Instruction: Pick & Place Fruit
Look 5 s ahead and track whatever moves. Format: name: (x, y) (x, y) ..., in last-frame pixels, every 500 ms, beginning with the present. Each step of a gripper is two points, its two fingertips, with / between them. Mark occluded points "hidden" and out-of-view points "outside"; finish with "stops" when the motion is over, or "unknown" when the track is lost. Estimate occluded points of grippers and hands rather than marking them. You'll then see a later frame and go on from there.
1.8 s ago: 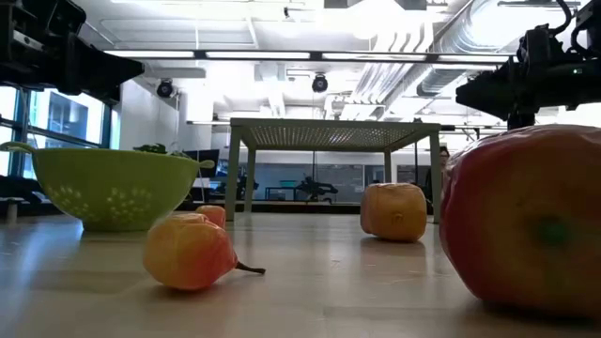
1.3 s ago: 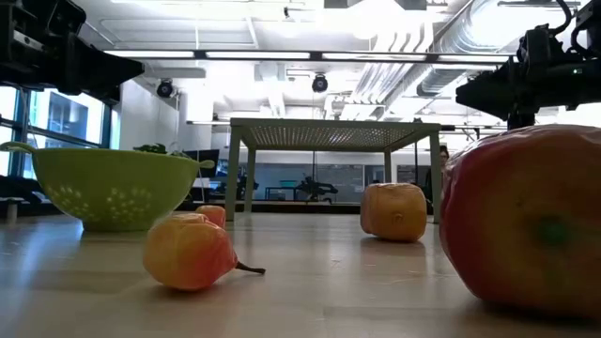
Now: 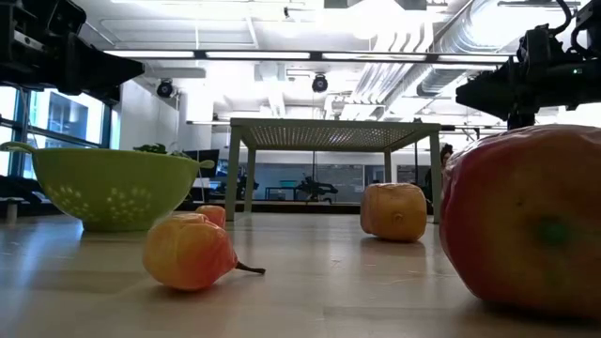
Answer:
robot's left gripper: (141, 77)/(141, 77) (141, 77)/(140, 77) (142, 78)/(142, 77) (142, 77)/(141, 77) (142, 76)/(141, 76) (140, 75)/(140, 75) (153, 82)/(140, 64) (157, 70)/(148, 43) (154, 83)/(153, 64) (146, 84)/(150, 71) (115, 109)/(127, 97)
robot's right gripper: (457, 95)/(458, 101) (457, 95)/(458, 101) (457, 95)/(458, 101) (457, 89)/(457, 95) (462, 63)/(459, 71) (461, 66)/(459, 74) (461, 79)/(458, 86) stops

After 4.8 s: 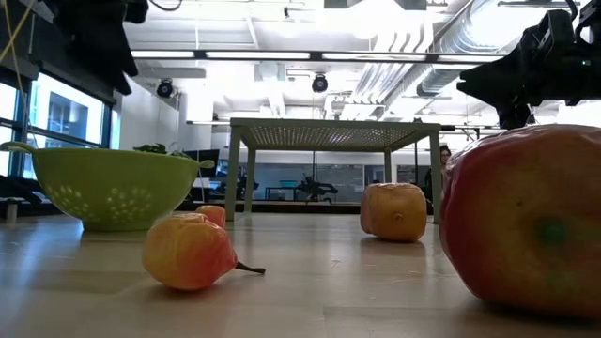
green colander: (114, 187) (114, 187) (114, 187) (114, 187) (114, 187) (113, 186) (113, 186) (106, 186) (89, 185) (87, 179) (117, 142)
robot's left gripper: (129, 94)/(136, 77) (111, 121)/(125, 113) (105, 144)/(120, 142) (113, 163)/(128, 163) (113, 173)/(123, 172) (104, 178)/(111, 178) (105, 178)/(105, 178) (102, 177)/(102, 177) (98, 176)/(98, 176) (97, 173)/(97, 173) (128, 143)/(128, 143)

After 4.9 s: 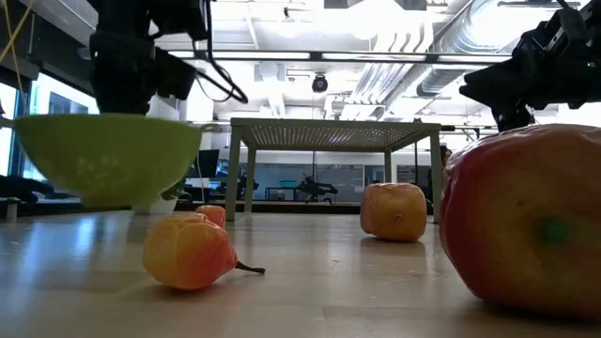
green colander: (109, 157) (148, 82) (200, 13) (239, 6) (247, 31) (265, 59) (282, 75) (286, 83) (286, 91) (286, 99) (292, 99)
robot's left gripper: (124, 150)/(124, 150) (156, 100)/(156, 100) (202, 37)/(202, 37) (224, 23)/(224, 23) (223, 46)/(223, 46) (242, 70)/(242, 70) (256, 83)/(256, 83) (262, 101)/(262, 101) (257, 104)/(258, 104) stops

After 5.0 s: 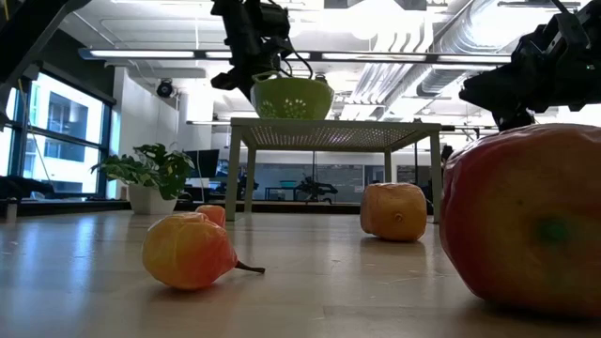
robot's left gripper: (255, 108)/(260, 106) (252, 105)/(257, 102) (248, 80)/(252, 76) (227, 47)/(230, 42) (225, 48)/(227, 42) (211, 57)/(211, 50) (189, 86)/(187, 79) (188, 102)/(186, 95) stops
robot's right gripper: (465, 87)/(461, 96) (465, 87)/(461, 96) (467, 76)/(463, 86) (475, 44)/(468, 55) (473, 31)/(467, 40) (469, 14)/(463, 24) (450, 28)/(446, 37) (461, 42)/(458, 49) (510, 90)/(507, 97) (517, 143)/(516, 146) (519, 182)/(522, 182)

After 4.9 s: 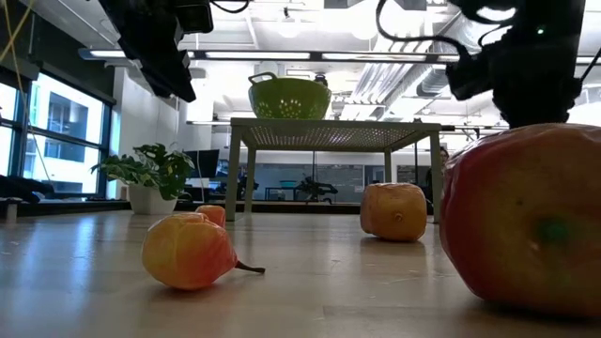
small red fruit: hidden hidden hidden hidden hidden hidden (361, 65) (330, 23) (329, 8) (333, 23) (321, 51)
robot's right gripper: (521, 174)/(523, 175) (489, 212)/(506, 205) (476, 222)/(494, 215) (484, 228)/(493, 225) (483, 208)/(490, 207) (431, 145)/(437, 152) (355, 65)/(358, 78) (319, 15)/(321, 28) (320, 2)/(323, 10) (326, 16)/(331, 22) (314, 47)/(319, 52)

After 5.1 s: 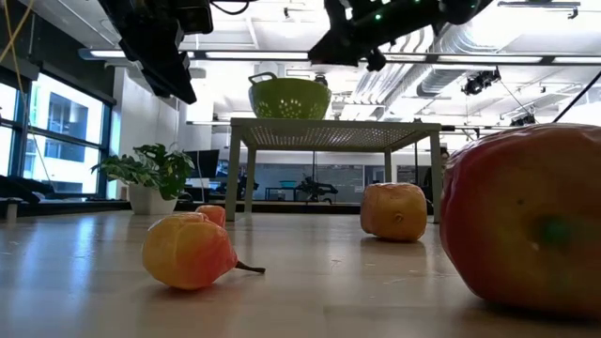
small red fruit: (317, 57) (317, 73) hidden hidden hidden hidden hidden hidden hidden hidden hidden
robot's left gripper: (193, 102)/(191, 96) (193, 102)/(191, 96) (192, 103)/(190, 97) (192, 103)/(190, 97) (193, 103)/(191, 98) (197, 109)/(193, 95) (218, 97)/(206, 80) (222, 116)/(196, 105) (222, 158)/(187, 155) (230, 195)/(188, 199) (231, 228)/(188, 238)
robot's right gripper: (310, 54)/(316, 58) (310, 74)/(316, 78) (310, 87)/(316, 90) (310, 87)/(317, 91) (316, 68)/(324, 73) (368, 45)/(374, 52) (404, 55)/(407, 64) (423, 75)/(420, 86) (445, 84)/(439, 97) stops

